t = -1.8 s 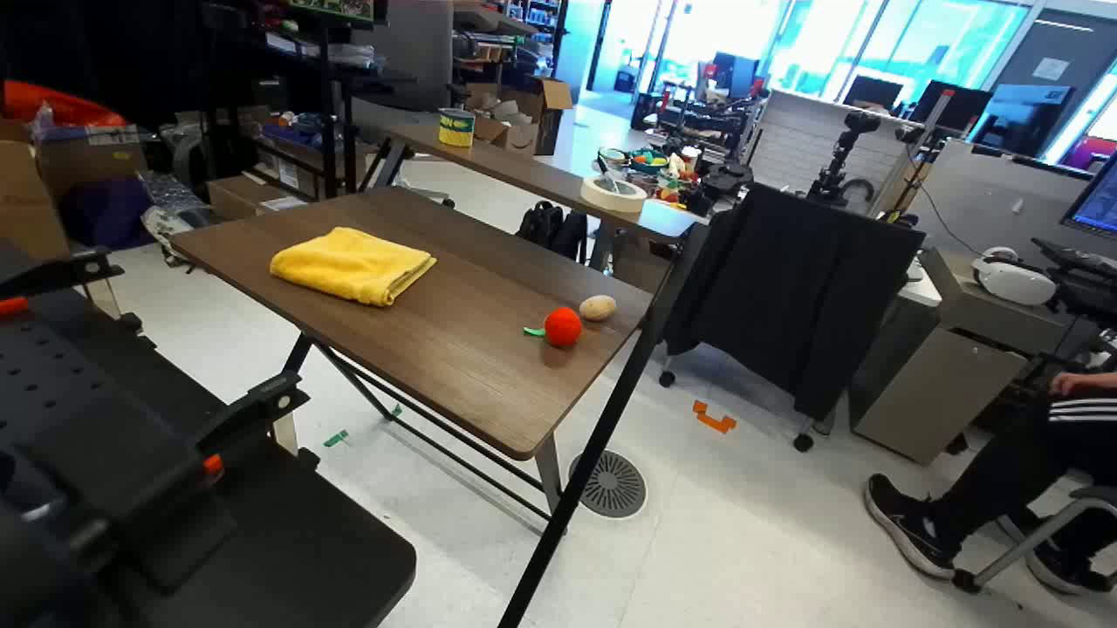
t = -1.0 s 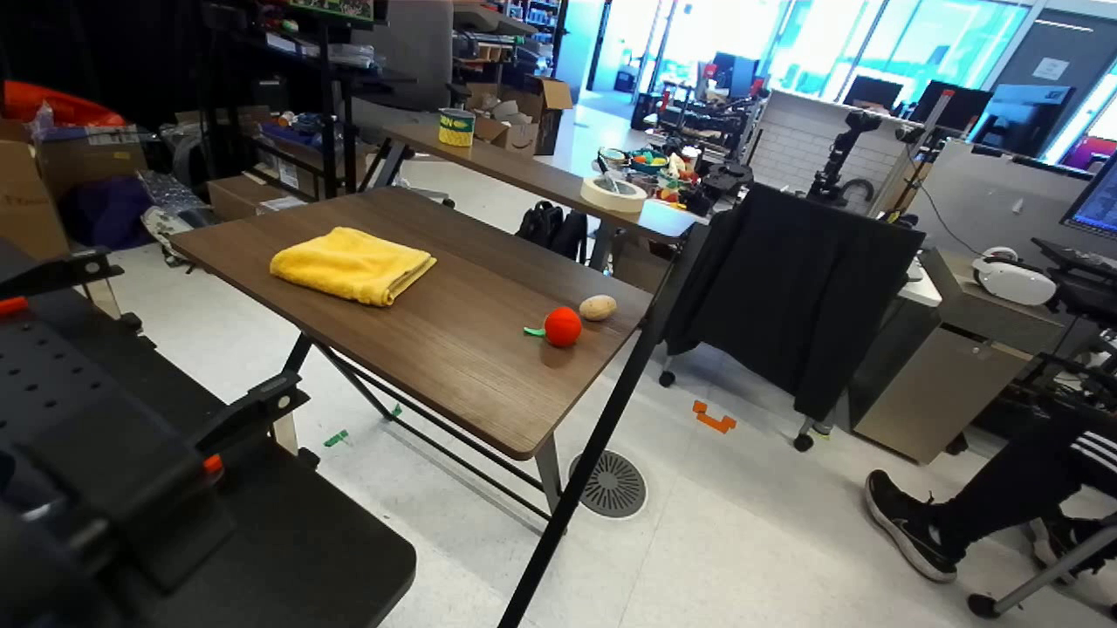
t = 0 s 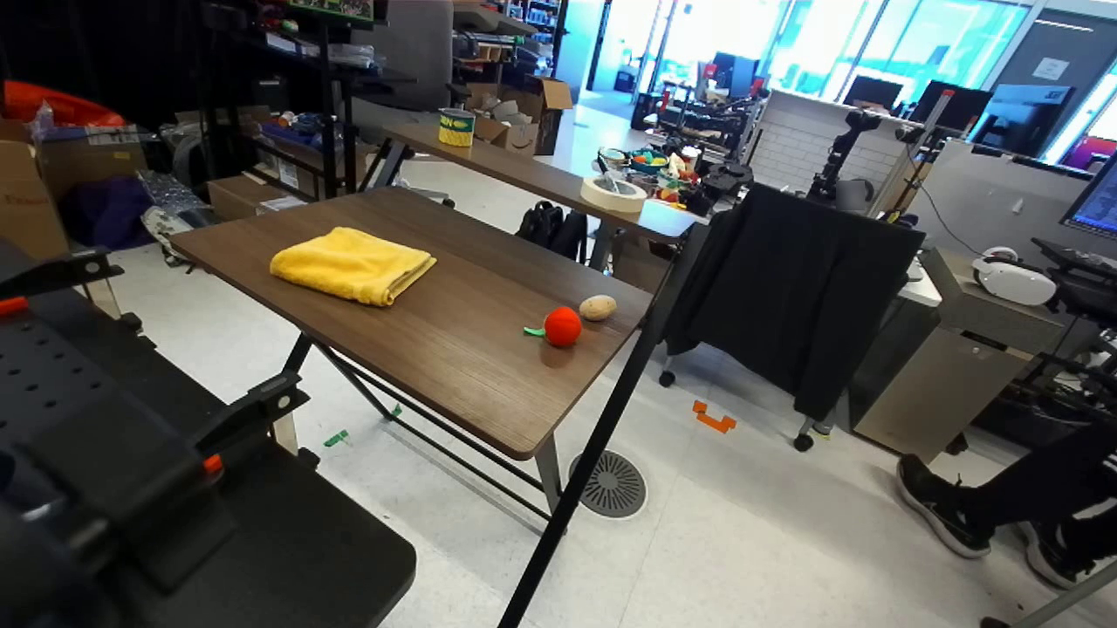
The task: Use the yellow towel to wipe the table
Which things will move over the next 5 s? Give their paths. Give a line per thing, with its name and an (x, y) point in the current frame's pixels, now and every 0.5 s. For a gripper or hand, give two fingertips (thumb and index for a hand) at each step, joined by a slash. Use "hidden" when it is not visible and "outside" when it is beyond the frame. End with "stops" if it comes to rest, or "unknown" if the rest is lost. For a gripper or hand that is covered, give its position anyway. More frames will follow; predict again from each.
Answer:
yellow towel: (353, 265) (353, 265) (353, 265) (353, 265) (353, 265) (353, 265) (353, 265) (353, 265) (353, 265) (380, 275) (418, 288)
human hand: outside (1096, 416)/(1098, 435) (1045, 375)/(1045, 392) (1030, 367)/(1031, 384) (1015, 360)/(1016, 376) stops
gripper: outside outside outside (324, 38)/(270, 11) (350, 99)/(311, 71) (347, 182)/(317, 158) (353, 199)/(326, 177) (354, 210)/(308, 185) (355, 216)/(310, 192) (370, 256)/(331, 234) (395, 278)/(364, 253)

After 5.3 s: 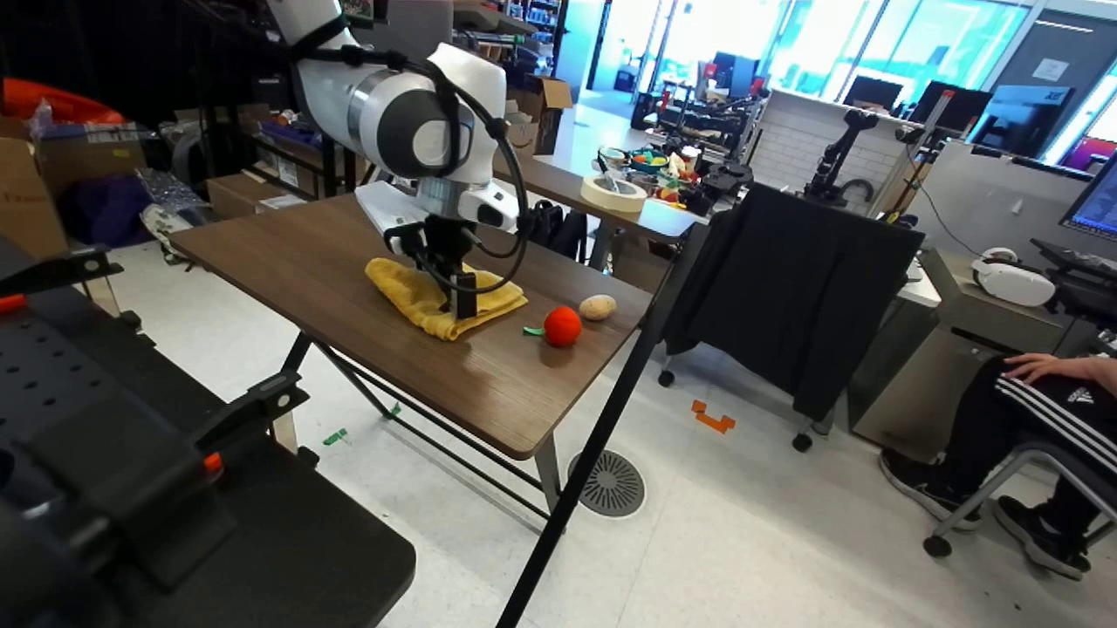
yellow towel: (443, 297) (418, 281) (393, 265) (387, 257) (433, 271) (365, 242) (417, 255) (509, 281) (457, 253) (439, 245) (442, 253)
gripper: (448, 317)/(423, 286) (381, 299)/(353, 264) (298, 260)/(268, 227) (410, 266)/(389, 232) (456, 277)/(441, 240) (376, 254)/(359, 221) (412, 266)/(398, 234) (516, 300)/(510, 265) (465, 273)/(461, 241) (446, 263)/(442, 233) (438, 272)/(428, 245)

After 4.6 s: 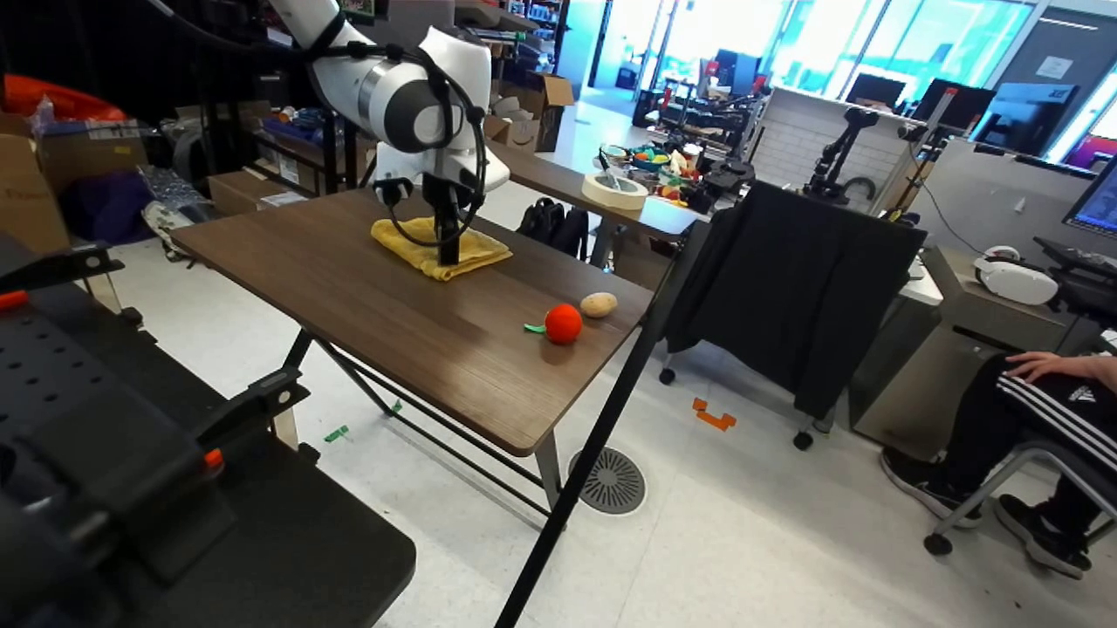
yellow towel: (440, 246) (443, 254) (450, 263) (466, 263) (397, 222) (437, 232) (479, 253) (391, 226) (370, 238) (390, 268) (337, 269)
gripper: (445, 265)/(440, 236) (438, 272)/(428, 245) (467, 278)/(454, 252) (485, 279)/(469, 256) (403, 238)/(386, 218) (452, 249)/(436, 230) (522, 288)/(506, 265) (404, 246)/(385, 221) (350, 253)/(330, 227) (463, 314)/(445, 289) (347, 294)/(319, 265)

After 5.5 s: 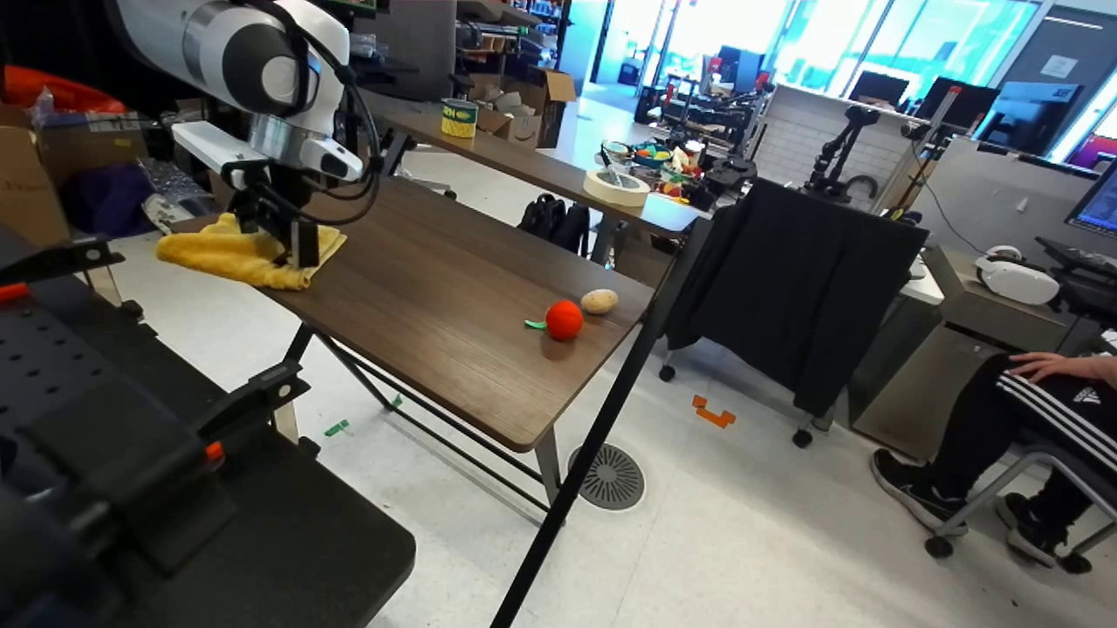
yellow towel: (251, 249) (390, 304) (448, 333) (367, 267) (306, 227) (386, 246) (421, 250) (402, 222) (460, 238) (439, 231) (380, 210)
human hand: (1012, 358)/(1014, 372) (970, 307)/(965, 317) (918, 221)/(911, 225) (822, 184)/(813, 178) (817, 185)/(808, 178) (818, 184)/(809, 177) (819, 183)/(811, 176) (819, 183)/(810, 176) (825, 186)/(816, 179) (865, 203)/(858, 197) (909, 240)/(901, 233)
gripper: (280, 278)/(243, 250) (434, 331)/(403, 305) (477, 361)/(451, 332) (385, 287)/(365, 255) (288, 242)/(261, 209) (439, 260)/(418, 227) (465, 274)/(446, 241) (411, 241)/(390, 213) (512, 262)/(492, 237) (481, 264)/(460, 237) (395, 234)/(371, 209)

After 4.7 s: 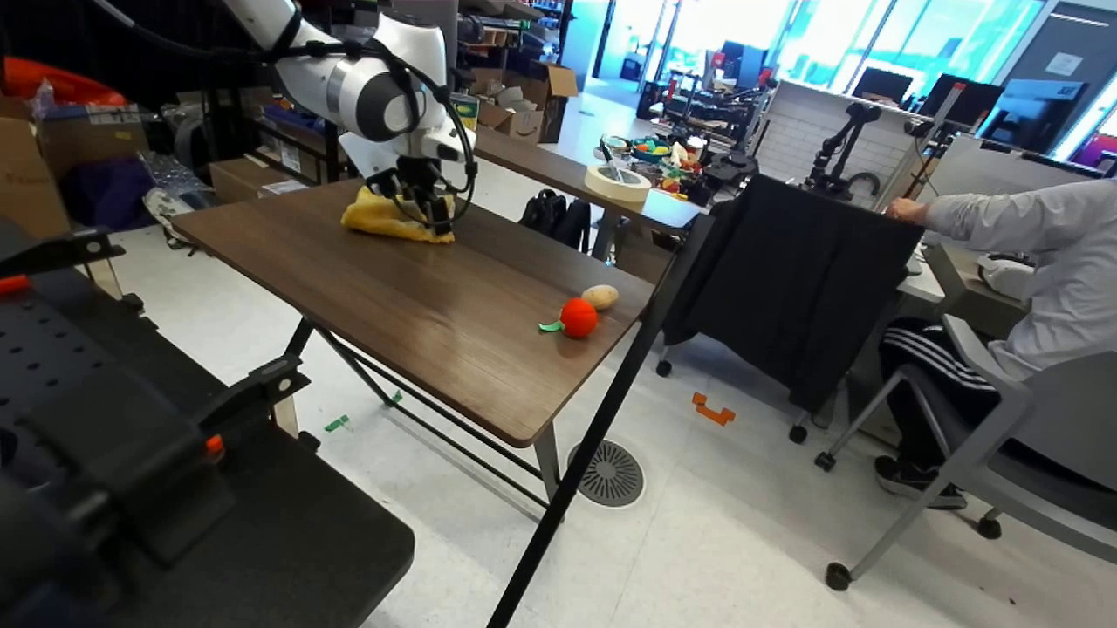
yellow towel: (400, 215) (366, 206) (379, 208) stops
red plush tomato: (576, 319) (576, 319) (576, 319) (576, 319) (576, 319) (577, 321) (537, 295) (409, 231) (225, 202) (181, 212) (228, 202)
human hand: (894, 215)/(887, 209) (920, 259)/(911, 252) stops
gripper: (431, 245)/(410, 219) (402, 223)/(378, 198) (513, 202)/(488, 186) (576, 255)/(550, 241) (583, 294)/(554, 278) (600, 322)/(575, 307) (562, 311)/(554, 305) (415, 239)/(411, 235) (215, 206)/(208, 201) (180, 220)/(170, 216) (221, 203)/(212, 199)

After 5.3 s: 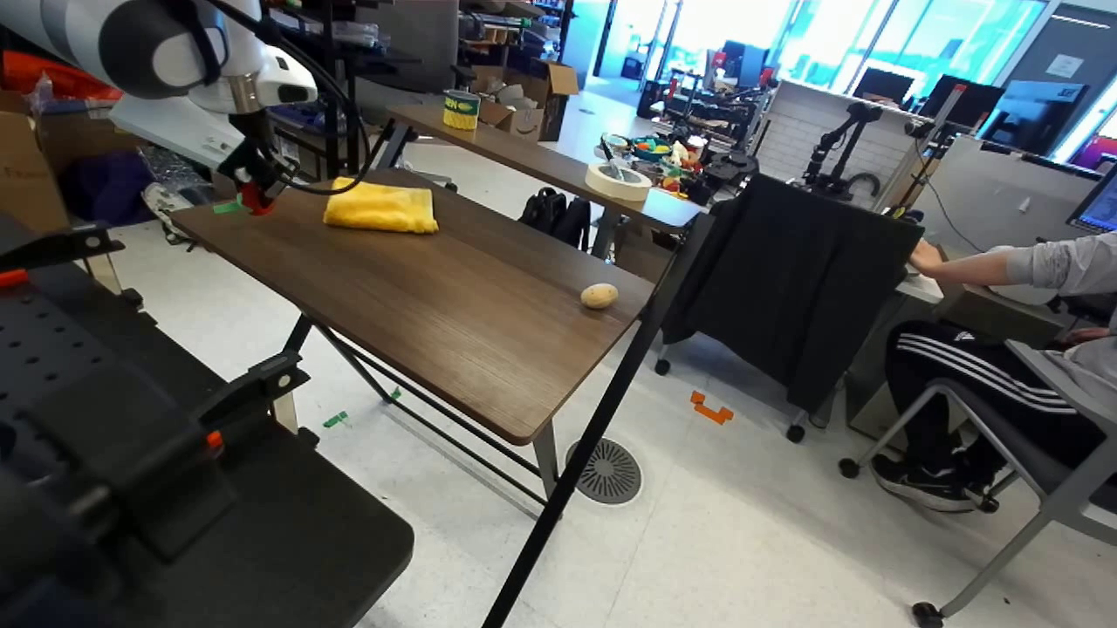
red plush tomato: (253, 197) (288, 207) stops
beige toy potato: (599, 298) (599, 298) (599, 298) (599, 298) (599, 298) (599, 298) (579, 279) (520, 245) (398, 199) (314, 230) (312, 248)
gripper: (258, 205)/(249, 201) (314, 216)/(285, 205) (400, 172)/(352, 145) (573, 190)/(533, 163) (626, 288)/(598, 257) (615, 309)/(597, 278) (599, 304)/(594, 292) (522, 245)/(522, 245) (396, 211)/(396, 211) (309, 241)/(309, 241) (320, 261)/(309, 253)

